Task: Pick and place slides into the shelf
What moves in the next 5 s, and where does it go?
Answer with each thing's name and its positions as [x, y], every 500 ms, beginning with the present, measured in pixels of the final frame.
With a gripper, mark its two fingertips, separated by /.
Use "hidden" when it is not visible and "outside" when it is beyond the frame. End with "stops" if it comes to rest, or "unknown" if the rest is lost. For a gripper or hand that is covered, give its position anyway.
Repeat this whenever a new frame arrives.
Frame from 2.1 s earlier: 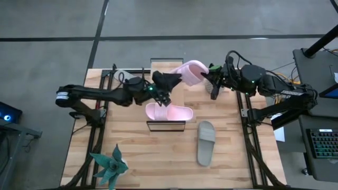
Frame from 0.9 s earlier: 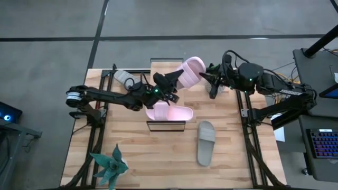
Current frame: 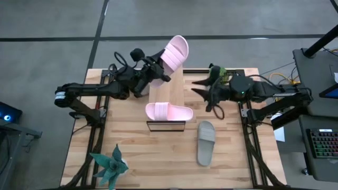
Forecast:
pink slide: [170, 61] [170, 73] [170, 78] [171, 82] [172, 83] [178, 82] [184, 77] [180, 84] [178, 83] [173, 71] [171, 64]
robot's left gripper: [164, 50]/[164, 50] [167, 59]/[167, 59] [168, 64]/[169, 65] [173, 70]/[173, 70] [173, 69]/[173, 70] [160, 63]/[163, 73] [153, 79]/[155, 89] [159, 82]/[161, 92] [164, 88]/[166, 97] [165, 91]/[166, 93] [168, 78]/[169, 80]
robot's right gripper: [191, 89]/[192, 84] [188, 85]/[188, 82] [192, 84]/[191, 78] [189, 82]/[190, 76] [189, 81]/[189, 80] [199, 77]/[199, 76] [204, 79]/[204, 78] [200, 83]/[200, 82] [200, 80]/[200, 80] [199, 81]/[200, 80] [200, 74]/[202, 67]

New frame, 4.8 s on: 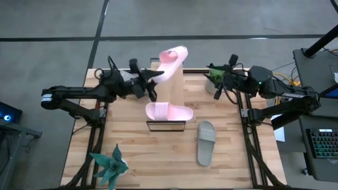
pink slide: [170, 63] [174, 65] [179, 69] [182, 72] [182, 73] [184, 77] [185, 90] [185, 95] [185, 94] [180, 87] [176, 79]
robot's left gripper: [165, 75]/[166, 77] [175, 76]/[175, 77] [182, 83]/[182, 84] [182, 87]/[182, 88] [182, 86]/[182, 88] [169, 85]/[170, 94] [159, 86]/[161, 95] [166, 85]/[167, 93] [168, 87]/[168, 88] [160, 77]/[160, 77] [159, 75]/[159, 76]
robot's right gripper: [203, 73]/[205, 67] [191, 70]/[194, 64] [188, 66]/[189, 60] [182, 63]/[182, 58] [184, 60]/[184, 60] [182, 68]/[182, 68] [183, 84]/[183, 84] [181, 85]/[181, 85] [181, 86]/[181, 86] [180, 80]/[178, 74] [176, 81]/[173, 74]

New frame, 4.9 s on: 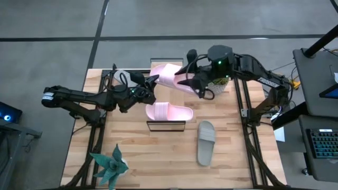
pink slide: [176, 79] [176, 79] [176, 80] [173, 84] [174, 83] [176, 88] [176, 93] [174, 95] [172, 95] stops
robot's left gripper: [158, 75]/[159, 75] [160, 76]/[160, 76] [158, 74]/[160, 77] [151, 85]/[152, 90] [143, 86]/[144, 91] stops
robot's right gripper: [178, 82]/[175, 74] [172, 79]/[170, 74] [169, 74]/[169, 74] [167, 76]/[167, 76] [168, 78]/[168, 78] [169, 85]/[169, 85] [170, 91]/[170, 91] [167, 94]/[167, 94] [165, 95]/[165, 95] [165, 97]/[164, 95] [165, 95]/[162, 90]

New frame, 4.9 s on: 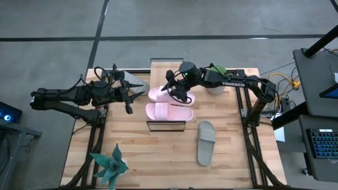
robot's right gripper: [165, 95]/[162, 91] [164, 95]/[161, 89] [167, 95]/[163, 89] [169, 94]/[165, 89] [166, 92]/[166, 92] [165, 93]/[165, 93] [167, 93]/[164, 90] [170, 91]/[167, 87] [175, 86]/[173, 81] [185, 75]/[186, 70] [193, 92]/[193, 86]

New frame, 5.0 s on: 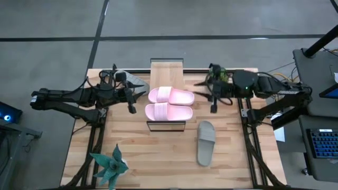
gray slide: [206, 143] [206, 143] [206, 143] [206, 143] [206, 143] [206, 143] [206, 143] [205, 144] [202, 139] [198, 133] [194, 134]
robot's left gripper: [144, 86]/[145, 90] [145, 86]/[146, 91] [146, 87]/[147, 91] [146, 86]/[147, 91] [146, 86]/[147, 91] [146, 86]/[147, 91] [147, 87]/[148, 92] [148, 83]/[150, 88] [154, 92]/[155, 97] [157, 107]/[156, 112] [162, 108]/[162, 113]
robot's right gripper: [193, 92]/[193, 86] [197, 102]/[198, 97] [203, 124]/[203, 120] [202, 136]/[203, 132] [204, 144]/[204, 136] [209, 139]/[210, 132] [210, 135]/[211, 132] [205, 134]/[205, 134] [207, 129]/[207, 129] [202, 112]/[202, 112] [192, 118]/[192, 118]

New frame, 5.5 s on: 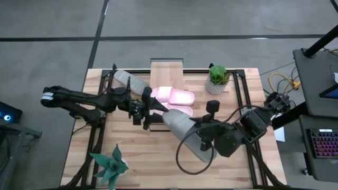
gray slide: [190, 136] [190, 134] [187, 122] [185, 94] [184, 86] [185, 85] [186, 85] [187, 87] [190, 88] [181, 109] [178, 110]
robot's left gripper: [168, 111]/[167, 118] [169, 116]/[169, 121] [167, 109]/[167, 109] [164, 96]/[164, 96] [162, 89]/[162, 89] [162, 90]/[162, 90] [163, 90]/[163, 91] [164, 93]/[165, 93] [157, 93]/[158, 98] [148, 100]/[149, 106] [158, 108]/[158, 113]
robot's right gripper: [190, 119]/[190, 119] [188, 114]/[188, 114] [189, 104]/[189, 103] [194, 97]/[196, 90] [197, 103]/[199, 93] [196, 99]/[196, 91] [195, 93]/[195, 84] [195, 90]/[195, 85] [198, 88]/[198, 87] [188, 107]/[187, 106] [186, 106]/[185, 105]

